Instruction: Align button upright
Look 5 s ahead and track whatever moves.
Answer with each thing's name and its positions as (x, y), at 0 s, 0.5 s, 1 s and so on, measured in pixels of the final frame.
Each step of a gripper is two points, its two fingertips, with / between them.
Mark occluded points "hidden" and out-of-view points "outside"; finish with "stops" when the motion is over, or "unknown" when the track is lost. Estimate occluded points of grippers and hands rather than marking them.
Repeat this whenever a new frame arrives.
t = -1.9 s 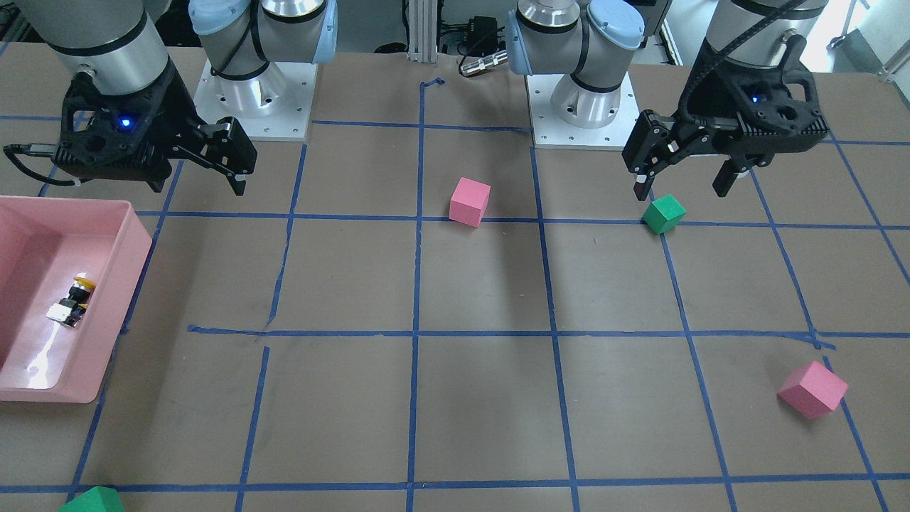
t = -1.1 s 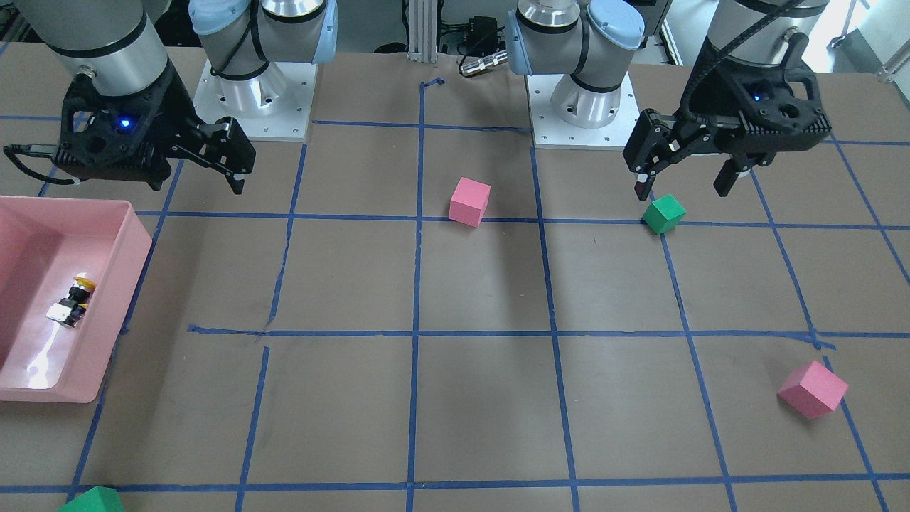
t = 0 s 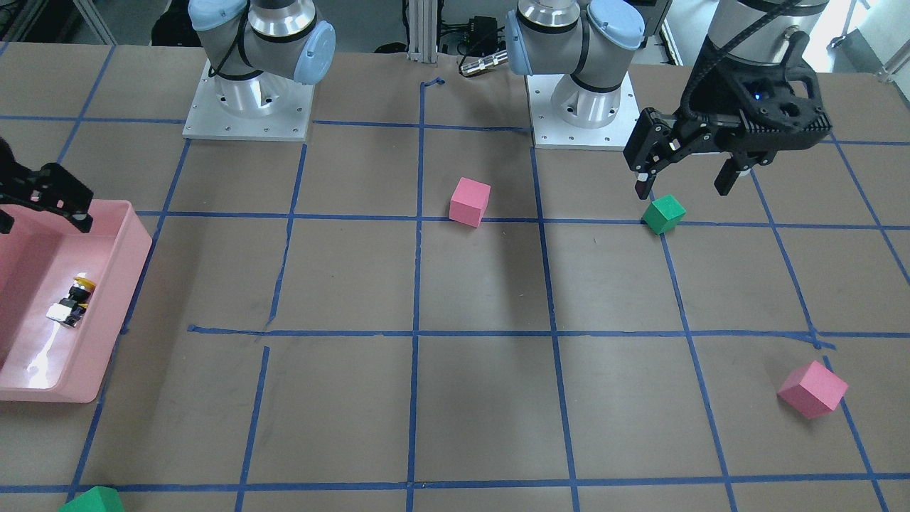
yellow-capped push button: (71, 300) (71, 300) (71, 300) (71, 300) (71, 300) (61, 300) (74, 300) (93, 299) (111, 299) hidden hidden
robot's right gripper: (88, 226)/(15, 226) (52, 271)/outside (73, 289)/(23, 275) (79, 304)/(32, 288) (93, 306)/(48, 291) (82, 305)/(61, 297) (60, 287)/(38, 279) (37, 269)/(11, 263) (140, 289)/(107, 291) (293, 320)/(264, 328) (380, 357)/(355, 365)

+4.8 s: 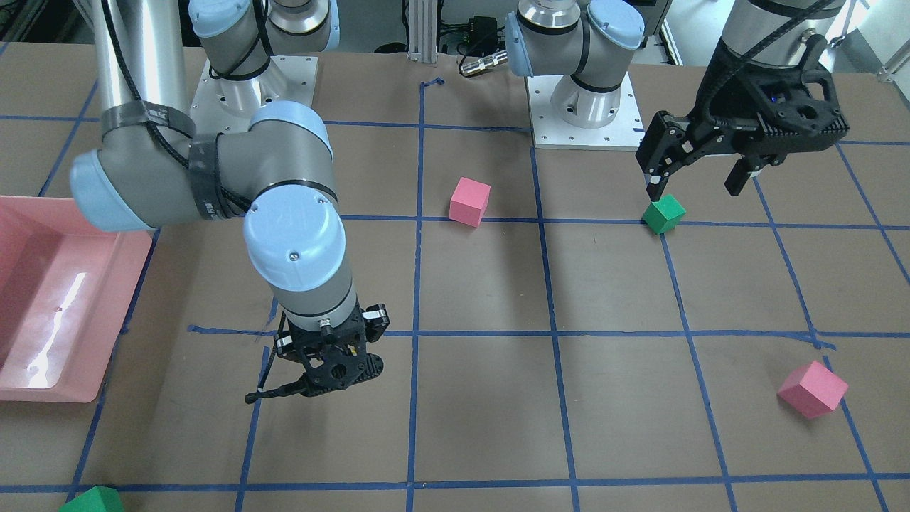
robot's left gripper: (726, 191)/(654, 197) (726, 192)/(655, 197) (726, 192)/(655, 197) (727, 192)/(655, 197) (725, 194)/(654, 201) (704, 257)/(639, 264) (680, 298)/(621, 306) (645, 309)/(589, 317) (577, 316)/(521, 319) (543, 329)/(485, 329) (533, 340)/(475, 340)
robot's right gripper: (354, 346)/(327, 354) (407, 364)/(382, 370) (432, 370)/(409, 374) (440, 371)/(417, 375) (447, 369)/(422, 373) (453, 356)/(405, 366) (413, 303)/(355, 323) (320, 221)/(258, 247) (282, 193)/(220, 223) (229, 187)/(159, 210) (221, 163)/(144, 172)

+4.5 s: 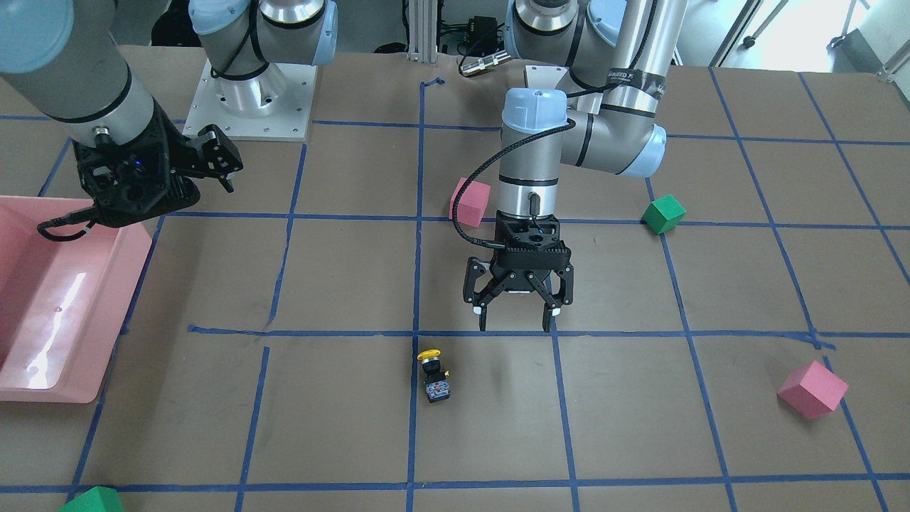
robot's left gripper: (543, 330)/(484, 330) (532, 341)/(474, 340) (504, 340)/(447, 338) (509, 342)/(451, 341) (516, 348)/(454, 349) (527, 350)/(466, 353) (527, 351)/(466, 354) (526, 343)/(468, 346) (510, 339)/(455, 347) (481, 345)/(429, 358) (459, 355)/(407, 368)
robot's right gripper: (228, 187)/(158, 209) (221, 162)/(143, 170) (227, 160)/(150, 159) (229, 162)/(153, 160) (206, 165)/(128, 159) (215, 153)/(137, 149) (229, 165)/(152, 164) (221, 186)/(141, 183) (222, 194)/(142, 191) (252, 189)/(173, 190) (256, 190)/(178, 192)

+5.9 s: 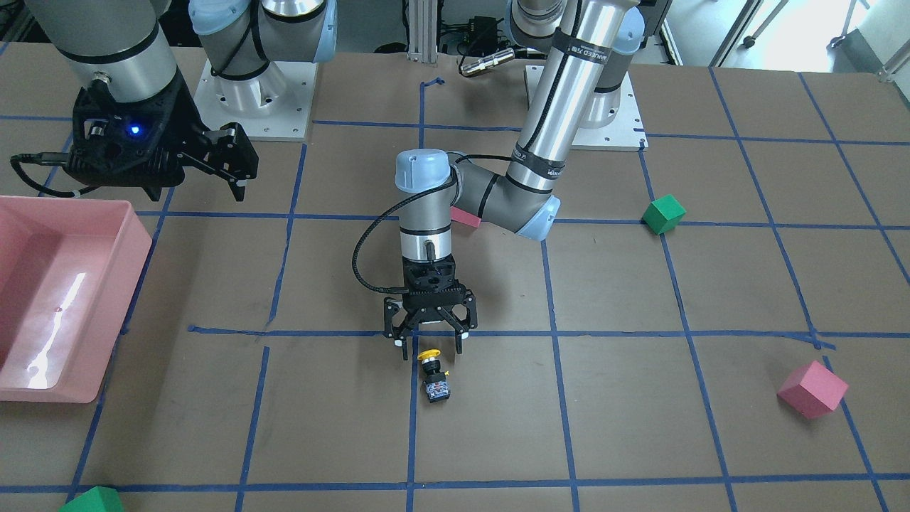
yellow-capped push button: (434, 375) (434, 375) (434, 375) (434, 378) (434, 383) (450, 369) (432, 342) (404, 312) (403, 305) (420, 312) (423, 316)
robot's left gripper: (457, 353)/(407, 359) (454, 356)/(409, 362) (449, 360)/(413, 365) (443, 365)/(415, 369) (439, 371)/(415, 373) (458, 363)/(432, 365) (455, 321)/(432, 325) (409, 294)/(396, 309) (390, 289)/(383, 309) (422, 302)/(416, 322) (421, 305)/(416, 325)

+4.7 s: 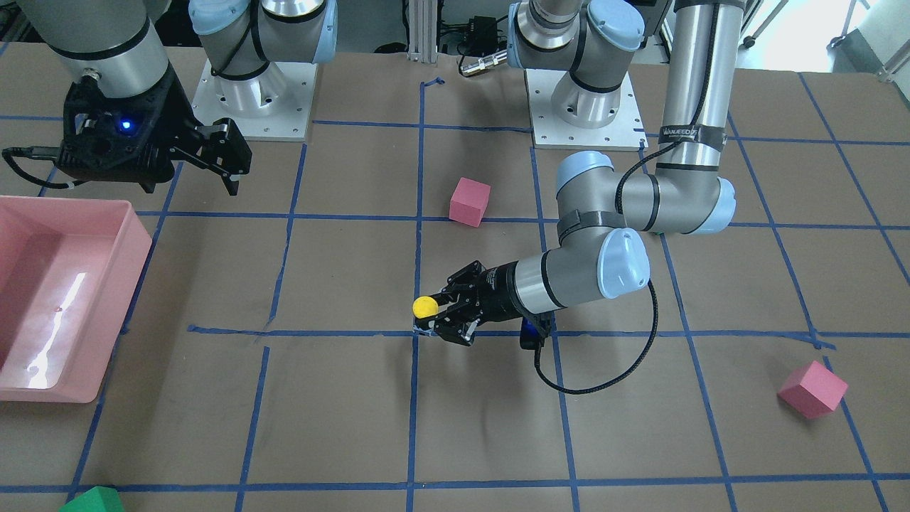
robot's left gripper: (424, 304)/(419, 323) (421, 306)/(415, 326) (419, 309)/(413, 328) (420, 305)/(411, 332) (444, 314)/(422, 347) (516, 329)/(476, 330) (598, 291)/(544, 286) (655, 247)/(589, 242) (679, 208)/(608, 205) (664, 201)/(593, 199) (662, 186)/(591, 187)
robot's right gripper: (232, 189)/(157, 187) (234, 188)/(158, 186) (234, 188)/(159, 187) (235, 187)/(159, 186) (236, 187)/(161, 186) (236, 186)/(161, 185) (237, 185)/(162, 185) (237, 185)/(162, 185) (240, 185)/(165, 185) (261, 184)/(188, 188) (264, 185)/(192, 189)

